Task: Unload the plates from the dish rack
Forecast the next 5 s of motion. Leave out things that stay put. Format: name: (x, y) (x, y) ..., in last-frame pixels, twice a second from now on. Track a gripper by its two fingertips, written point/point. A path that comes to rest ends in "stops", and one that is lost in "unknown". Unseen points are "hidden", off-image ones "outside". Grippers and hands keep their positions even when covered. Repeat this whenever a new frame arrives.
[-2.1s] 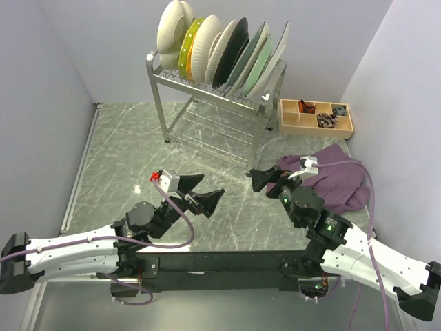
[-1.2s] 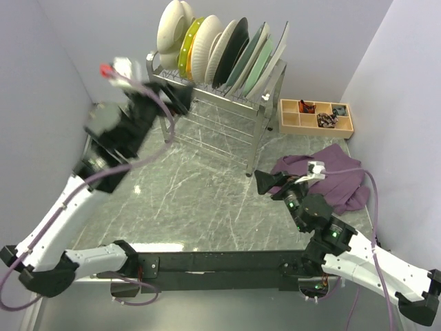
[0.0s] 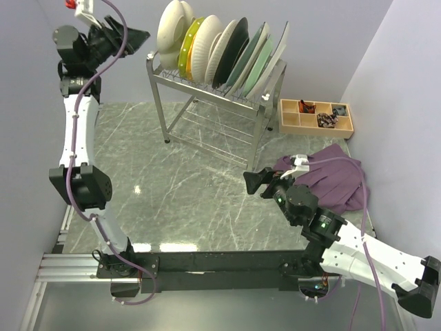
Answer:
cream divided plate: (175, 34) (175, 34) (175, 34) (175, 34) (175, 34) (175, 34) (174, 32) (174, 32) (174, 32) (173, 29) (166, 27)
robot's left gripper: (138, 35)/(148, 33) (152, 33)/(158, 36) (163, 35)/(169, 38) (168, 37)/(172, 40) (170, 35)/(173, 38) (173, 35)/(174, 35) (172, 31)/(173, 32) (171, 29)/(172, 29) (171, 29)/(171, 30) (170, 24)/(171, 25) (164, 18)/(166, 19)
robot's right gripper: (245, 172)/(266, 173) (242, 174)/(264, 173) (242, 174)/(264, 173) (240, 174)/(262, 173) stops

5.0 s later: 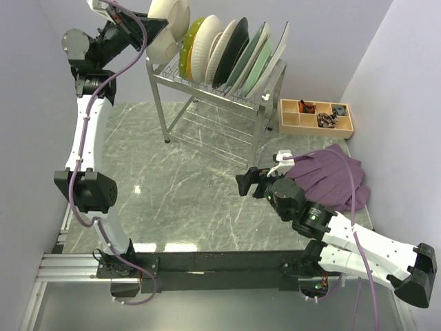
cream divided plate: (168, 26) (134, 39) (82, 83) hidden (127, 146) (130, 152) (133, 153) stops
robot's left gripper: (164, 18)/(165, 19) (134, 23)/(136, 23) (99, 84)/(103, 84) (126, 141)/(129, 141) (146, 144)/(148, 145) (148, 151)/(151, 153) (147, 145)/(157, 152) (144, 143)/(160, 146) (123, 159)/(130, 145) (133, 190)/(132, 174) (134, 182)/(133, 175)

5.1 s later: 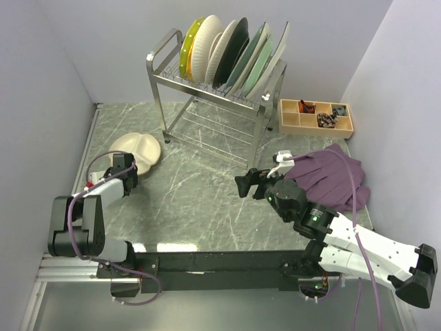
cream divided plate: (135, 154) (132, 134) (134, 120) stops
robot's left gripper: (132, 176)/(132, 175) (128, 148)/(128, 148) (130, 139)/(130, 138) (121, 143)/(123, 123) (148, 149)/(165, 136) (167, 118)/(187, 117) (155, 56)/(171, 59) (174, 56)/(181, 58) (181, 45)/(185, 47) (184, 41)/(186, 42) (191, 42)/(192, 43)

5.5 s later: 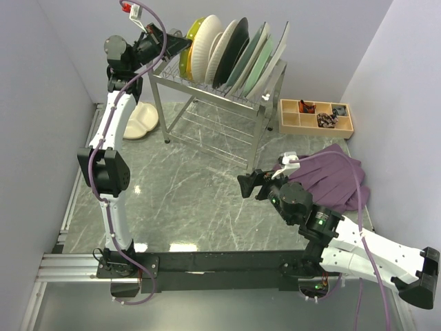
lime green polka-dot plate: (192, 47) (192, 46) (192, 44) (191, 41) (187, 35) (177, 26) (166, 26) (124, 68) (114, 148) (117, 173) (116, 173)
robot's left gripper: (192, 41)/(192, 41) (191, 36)/(191, 36) (190, 34)/(190, 34) (187, 33)/(187, 33) (183, 25)/(183, 25) (172, 12)/(172, 12) (162, 15)/(162, 15) (130, 51)/(130, 51) (125, 145)/(125, 145) (130, 155)/(130, 155) (131, 155)/(131, 155)

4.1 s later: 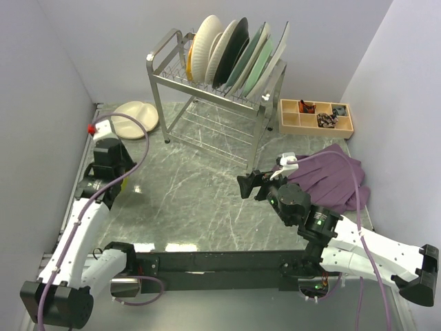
robot's left gripper: (126, 156)/(126, 156) (132, 157)/(132, 157) (131, 157)/(131, 157) (129, 164)/(129, 164) (122, 162)/(131, 161) (118, 122)/(140, 114) (118, 94)/(141, 94) (158, 56)/(165, 57) (176, 46)/(179, 47) (186, 44)/(190, 45) (190, 46)/(193, 47)
robot's right gripper: (239, 176)/(261, 173) (239, 176)/(261, 172) (239, 176)/(261, 173) (238, 176)/(261, 173) (238, 177)/(261, 173) (237, 177)/(260, 173) (235, 179)/(257, 175) (233, 180)/(256, 176) stops

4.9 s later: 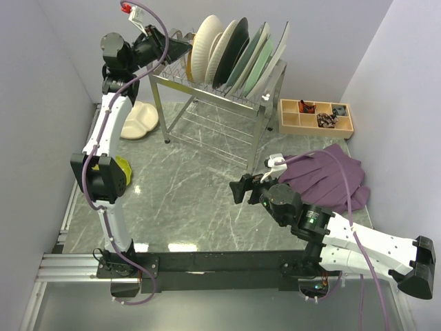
orange plate: (196, 54) (196, 54) (196, 54) (196, 54) (197, 51) (197, 47) (197, 42) (196, 37) (192, 34) (186, 33) (177, 32)
robot's left gripper: (189, 45)/(192, 46) (195, 49)/(198, 51) (197, 49)/(198, 50) (198, 50)/(198, 50) (197, 46)/(197, 46) (196, 42)/(196, 42) (193, 37)/(193, 37) (191, 37)/(191, 37) (181, 29)/(181, 29) (179, 34)/(179, 34) (172, 31)/(172, 31)

